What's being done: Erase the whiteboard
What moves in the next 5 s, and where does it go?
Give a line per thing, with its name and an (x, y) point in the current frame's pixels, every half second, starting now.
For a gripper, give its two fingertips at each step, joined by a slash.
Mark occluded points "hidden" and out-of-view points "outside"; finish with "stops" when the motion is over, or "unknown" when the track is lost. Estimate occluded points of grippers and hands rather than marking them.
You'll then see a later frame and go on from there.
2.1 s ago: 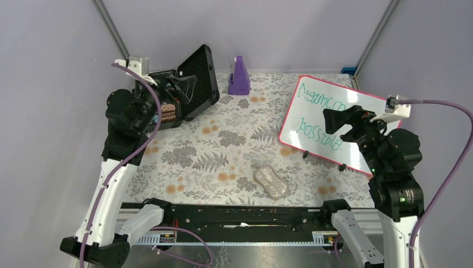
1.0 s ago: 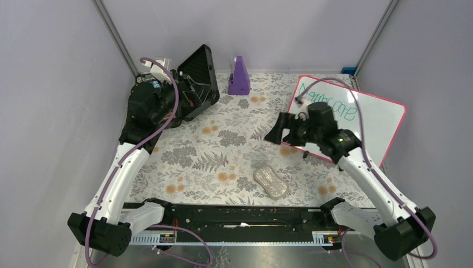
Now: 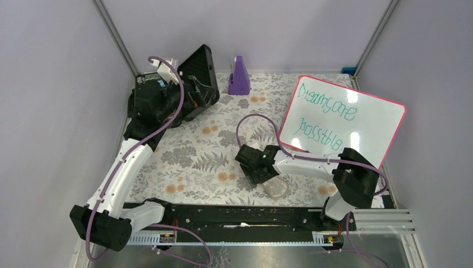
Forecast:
silver sponge pad: (271, 181) (271, 181) (271, 181) (276, 177) (292, 159) (309, 145) (333, 134) (339, 116) (332, 98) (316, 97) (316, 100)
robot's left gripper: (196, 86)/(215, 88) (199, 88)/(218, 91) (200, 89)/(218, 91) (201, 91)/(220, 93) (209, 96)/(226, 98) (226, 107)/(242, 109) (239, 109)/(255, 114) (277, 100)/(291, 107) (286, 97)/(295, 102) (291, 104)/(296, 107) (293, 107)/(295, 108)
robot's right gripper: (255, 183)/(268, 176) (254, 178)/(265, 172) (259, 174)/(261, 173) (266, 165)/(266, 165) (291, 141)/(291, 141) (312, 126)/(312, 126) (343, 115)/(343, 115) (345, 93)/(345, 93) (338, 80)/(338, 80) (319, 79)/(319, 79) (316, 83)/(316, 83)

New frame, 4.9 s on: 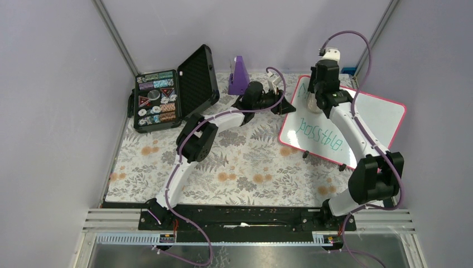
silver sponge pad: (316, 99) (312, 103) (307, 102) (302, 99) (314, 101) (306, 100) (314, 105) (301, 103) (320, 110) (304, 108) (308, 109)
robot's right gripper: (316, 81)/(316, 81) (314, 85)/(314, 85) (298, 85)/(298, 85) (304, 84)/(304, 84) (320, 85)/(320, 85) (297, 82)/(297, 82) (328, 92)/(328, 92) (294, 90)/(294, 90) (323, 96)/(323, 96) (305, 94)/(305, 94) (311, 96)/(311, 97)

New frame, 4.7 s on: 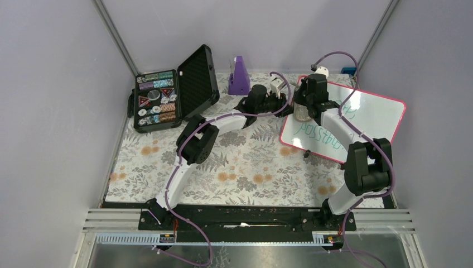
silver sponge pad: (302, 107) (314, 111) (304, 108) (316, 112) (310, 117) (317, 121) (331, 125) (314, 125) (328, 127) (320, 123) (335, 123)
robot's right gripper: (297, 94)/(297, 94) (330, 99)/(330, 99) (292, 94)/(292, 94) (315, 98)/(315, 98) (311, 101)/(311, 101) (313, 105)/(313, 105) (339, 110)/(339, 110) (305, 108)/(305, 108) (345, 113)/(345, 113) (318, 104)/(318, 104) (341, 103)/(341, 103)

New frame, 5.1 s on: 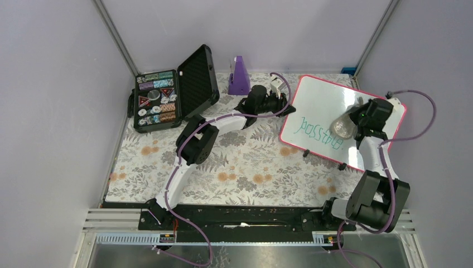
silver sponge pad: (344, 124) (333, 121) (325, 119) (344, 128) (349, 132) (315, 124) (323, 128) (320, 143) (319, 148) (318, 148) (316, 144)
robot's right gripper: (353, 109)/(353, 109) (338, 105)/(338, 105) (330, 103)/(330, 103) (356, 115)/(356, 115) (362, 120)/(363, 120) (320, 109)/(320, 109) (331, 111)/(331, 111) (324, 126)/(324, 126) (320, 132)/(320, 132) (319, 133)/(319, 133) (323, 130)/(323, 130)

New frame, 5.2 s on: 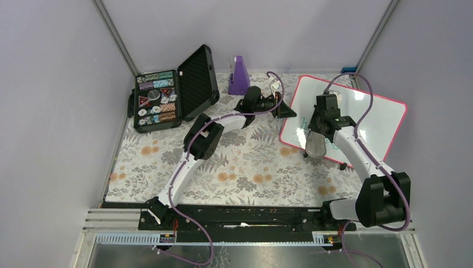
silver sponge pad: (316, 143) (305, 134) (315, 139) (312, 141) (298, 138) (312, 138) (299, 135) (315, 141) (305, 140) (318, 144) (301, 142)
robot's right gripper: (314, 126)/(314, 126) (294, 116)/(294, 116) (324, 127)/(324, 127) (298, 123)/(298, 123) (303, 124)/(303, 124) (311, 122)/(311, 122) (302, 120)/(302, 120) (322, 126)/(322, 126) (305, 125)/(305, 125) (333, 132)/(333, 132) (289, 127)/(289, 127)

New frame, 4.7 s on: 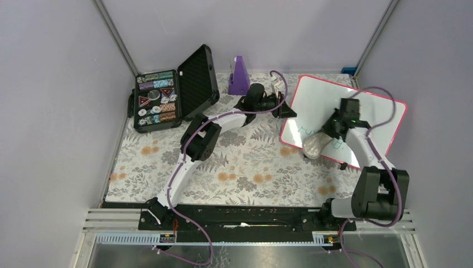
silver sponge pad: (316, 144) (287, 141) (310, 141) (294, 143) (303, 140) (288, 146) (299, 141) (288, 147) (285, 149) (292, 147) (287, 147)
robot's right gripper: (322, 129)/(322, 129) (289, 126)/(289, 126) (322, 127)/(322, 127) (283, 131)/(284, 131) (314, 125)/(314, 125) (290, 131)/(290, 131) (299, 129)/(299, 129) (295, 130)/(295, 130) (296, 132)/(296, 132) (316, 132)/(316, 132) (294, 132)/(294, 132)

